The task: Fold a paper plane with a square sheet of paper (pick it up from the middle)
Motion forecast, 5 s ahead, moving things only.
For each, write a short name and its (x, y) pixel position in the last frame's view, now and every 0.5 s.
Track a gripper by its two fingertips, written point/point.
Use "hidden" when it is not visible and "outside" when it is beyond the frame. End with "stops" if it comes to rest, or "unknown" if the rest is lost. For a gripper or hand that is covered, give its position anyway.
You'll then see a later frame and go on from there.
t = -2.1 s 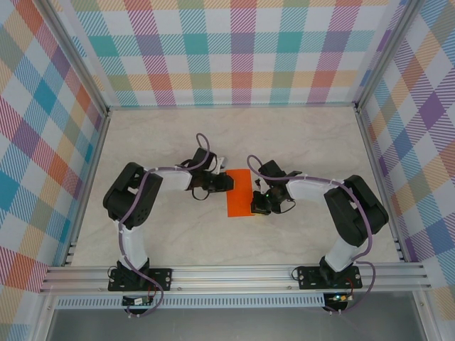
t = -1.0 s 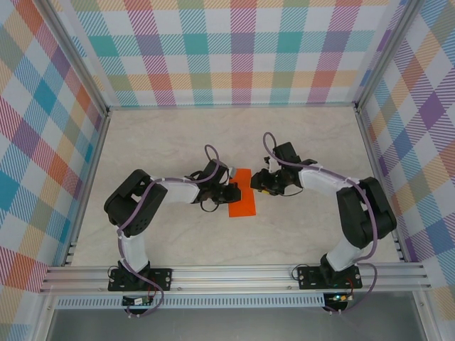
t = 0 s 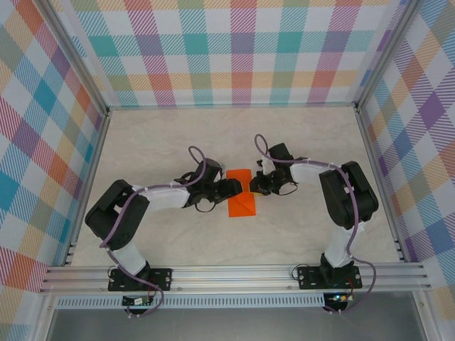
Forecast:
orange sheet of paper: (240, 193) (241, 193) (241, 193) (228, 186) (207, 175) (199, 172) (208, 179) (217, 185) (224, 190) stops
robot's left gripper: (231, 195)/(241, 190) (235, 199)/(243, 195) (240, 197)/(243, 195) (233, 189)/(233, 189) (197, 162)/(197, 162) (209, 183)/(209, 183) (223, 190)/(226, 192) (229, 194)/(241, 196) (236, 198)/(239, 198) (233, 192)/(239, 192) (196, 201)/(219, 193)
robot's right gripper: (250, 191)/(250, 191) (252, 190)/(252, 190) (250, 187)/(255, 189) (257, 172)/(273, 177) (267, 168)/(289, 174) (272, 172)/(296, 178) (273, 172)/(297, 179) (267, 175)/(288, 183) (252, 184)/(256, 187) (246, 192)/(248, 193) (247, 191)/(249, 193)

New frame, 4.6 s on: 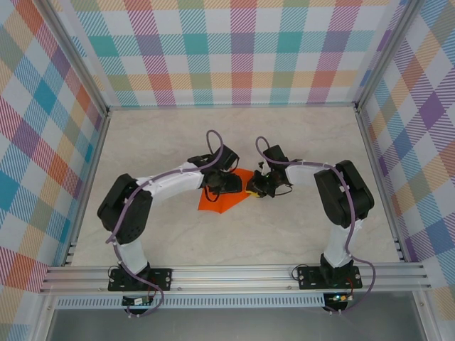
orange sheet of paper: (225, 190) (226, 188) (227, 186) (231, 187) (238, 189) (238, 191) (238, 194) (243, 196) stops
robot's left gripper: (226, 189)/(237, 188) (197, 203)/(219, 195) (206, 204)/(228, 195) (227, 196)/(244, 189) (227, 183)/(241, 178) (200, 192)/(209, 187) (197, 193)/(205, 189) (214, 190)/(219, 188) (236, 196)/(238, 196) (234, 198)/(235, 198) (234, 198)/(235, 198)
robot's right gripper: (246, 192)/(248, 193) (247, 191)/(249, 193) (247, 191)/(249, 193) (248, 190)/(250, 192) (261, 176)/(264, 177) (227, 188)/(229, 188) (224, 203)/(225, 203) (234, 204)/(240, 203) (254, 201)/(263, 205) (253, 203)/(262, 207) (251, 205)/(258, 208)

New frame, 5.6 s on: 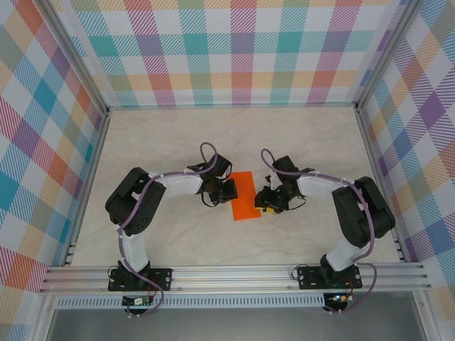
robot's right gripper: (255, 207)/(263, 210) (253, 211)/(259, 213) (253, 209)/(256, 210) (253, 207)/(253, 207) (246, 203)/(246, 203) (240, 199)/(240, 199) (239, 199)/(239, 199) stops

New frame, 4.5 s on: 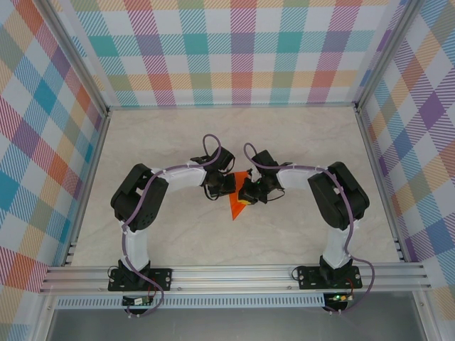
robot's left gripper: (231, 192)/(231, 192) (231, 192)/(231, 192) (208, 186)/(208, 186) (220, 190)/(220, 190) (234, 197)/(234, 197) stops
robot's right gripper: (238, 201)/(239, 201) (237, 201)/(239, 202) (232, 198)/(240, 202) (237, 201)/(239, 202) (238, 202)/(238, 202) (239, 202)/(239, 202) (233, 211)/(233, 211) (233, 214)/(233, 214) (233, 215)/(233, 215) (240, 196)/(240, 196) (244, 200)/(244, 200)

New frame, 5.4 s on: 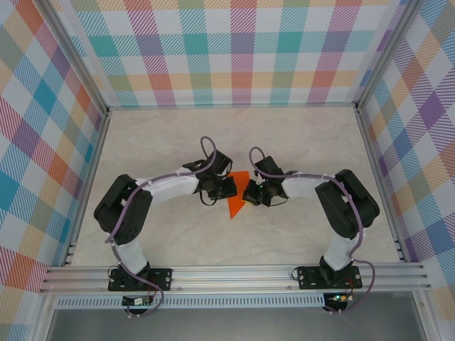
robot's left gripper: (232, 194)/(234, 194) (241, 209)/(242, 209) (239, 212)/(239, 212) (238, 212)/(238, 212) (238, 213)/(238, 213) (236, 213)/(236, 213) stops
robot's right gripper: (244, 200)/(244, 200) (244, 200)/(245, 200) (244, 200)/(245, 200) (244, 200)/(245, 200) (245, 200)/(245, 200) (245, 200)/(245, 200) (244, 200)/(245, 200) (241, 196)/(241, 196) (242, 197)/(242, 197) (253, 184)/(253, 184) (241, 201)/(242, 201)

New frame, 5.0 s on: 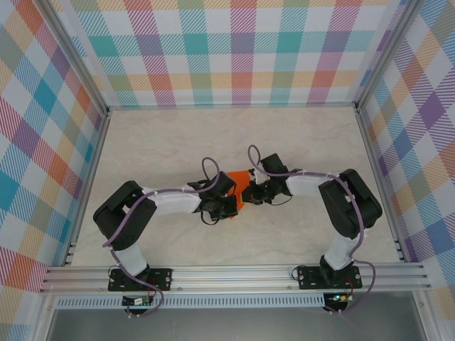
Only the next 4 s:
robot's right gripper: (242, 200)/(242, 200) (239, 202)/(239, 202) (239, 202)/(239, 202) (240, 201)/(240, 201) (255, 184)/(255, 184) (240, 197)/(240, 197) stops

